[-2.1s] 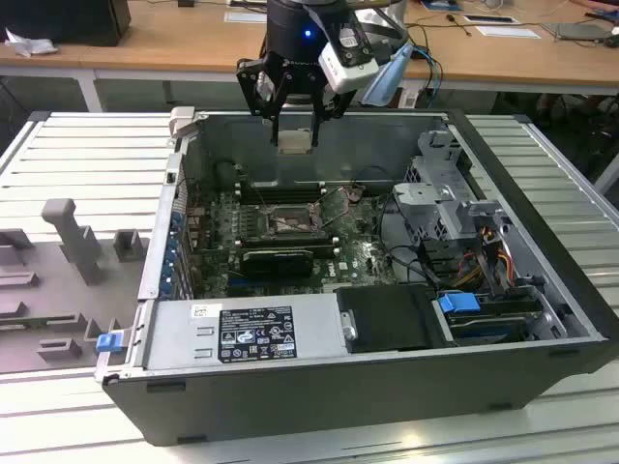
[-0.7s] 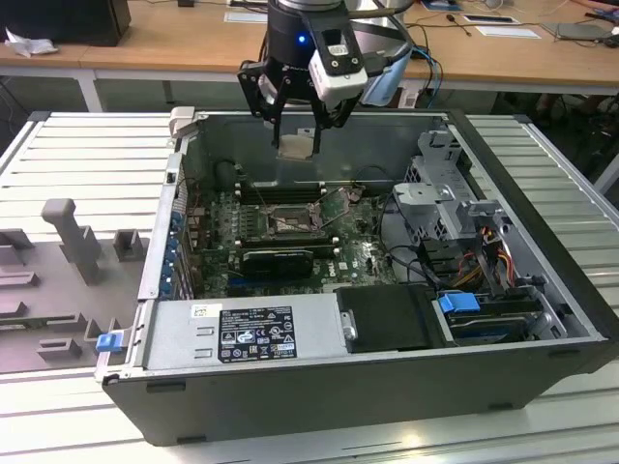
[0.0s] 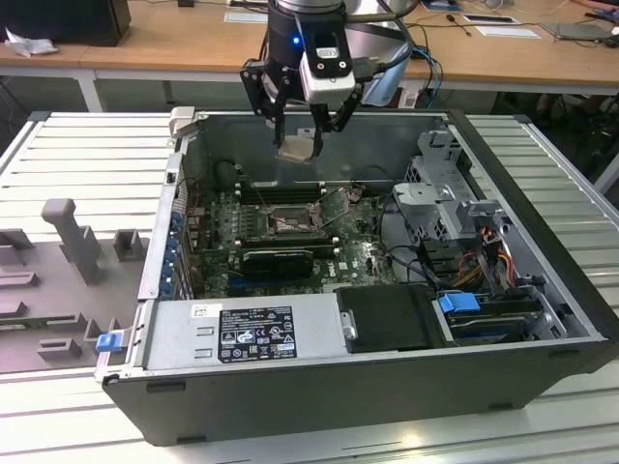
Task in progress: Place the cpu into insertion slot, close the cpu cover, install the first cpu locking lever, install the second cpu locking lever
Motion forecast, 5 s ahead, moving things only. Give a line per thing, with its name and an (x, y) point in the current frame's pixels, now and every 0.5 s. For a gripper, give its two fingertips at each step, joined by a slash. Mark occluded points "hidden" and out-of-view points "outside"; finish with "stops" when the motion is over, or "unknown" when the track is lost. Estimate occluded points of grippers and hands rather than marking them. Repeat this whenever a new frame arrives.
gripper: (315, 154)/(283, 146) (315, 155)/(283, 147) (315, 155)/(284, 147) (316, 156)/(285, 146) (316, 157)/(287, 146) (316, 159)/(288, 146) (316, 160)/(290, 146) (315, 162)/(290, 148) (315, 164)/(292, 148) stops

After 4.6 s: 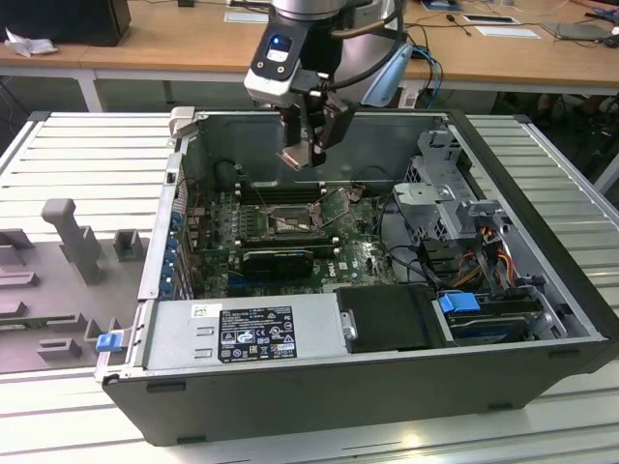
gripper: (315, 165)/(295, 148) (314, 167)/(297, 149) (314, 168)/(297, 150) (314, 169)/(298, 150) (313, 169)/(299, 150) (313, 170)/(300, 151) (313, 172)/(300, 153) (311, 174)/(303, 154) stops

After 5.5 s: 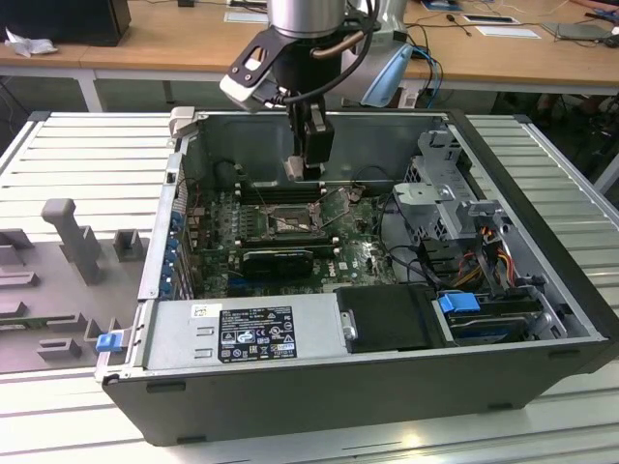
square silver CPU chip: (304, 166) (304, 167) (304, 169) (304, 170) (304, 172) (303, 174) (303, 178) (302, 180) (302, 182) (302, 183) (301, 187)
gripper: (310, 180)/(303, 159) (310, 181)/(303, 161) (310, 183)/(303, 162) (310, 184)/(303, 163) (309, 185)/(304, 165) (309, 188)/(304, 167) (308, 191)/(304, 170) (308, 193)/(304, 172) (308, 194)/(304, 174) (307, 196)/(303, 176) (307, 200)/(303, 179)

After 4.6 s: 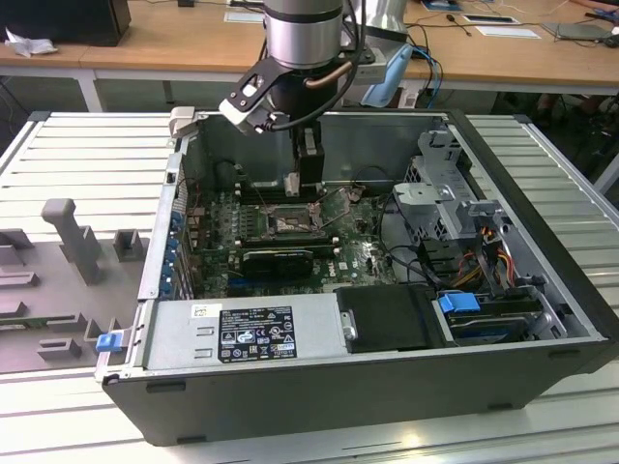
square silver CPU chip: (302, 184) (301, 187) (300, 192) (300, 195) (300, 197) (299, 200) (298, 203) (296, 206) (295, 209) (293, 212) (292, 215)
gripper: (307, 197)/(303, 176) (306, 200)/(303, 180) (306, 204)/(303, 183) (305, 209)/(302, 189) (305, 211)/(302, 190) (305, 214)/(302, 193) (304, 215)/(301, 194) (302, 219)/(299, 199) (299, 222)/(296, 203) (296, 225)/(293, 206) (295, 228)/(292, 209)

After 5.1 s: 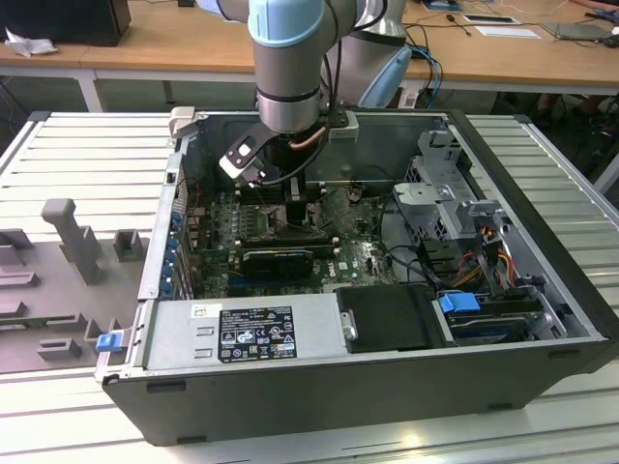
gripper: (295, 229)/(293, 209) (294, 231)/(292, 212) (294, 232)/(292, 212) (295, 234)/(292, 209) (295, 228)/(293, 204) (294, 220)/(294, 212) (294, 215)/(294, 215) stops

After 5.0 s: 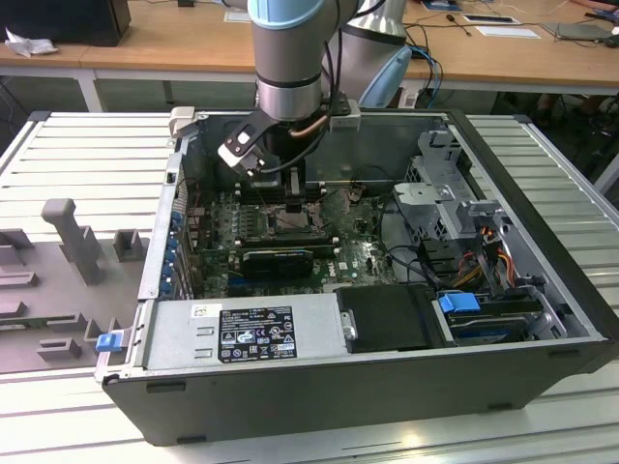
gripper: (294, 212)/(294, 212) (294, 211)/(294, 211) (294, 209)/(294, 209) (297, 209)/(297, 209) (298, 209)/(298, 209) (298, 207)/(298, 207) (299, 203)/(299, 203) (299, 199)/(299, 198) (304, 198)/(304, 197) (306, 195)/(306, 194) (313, 192)/(312, 192)

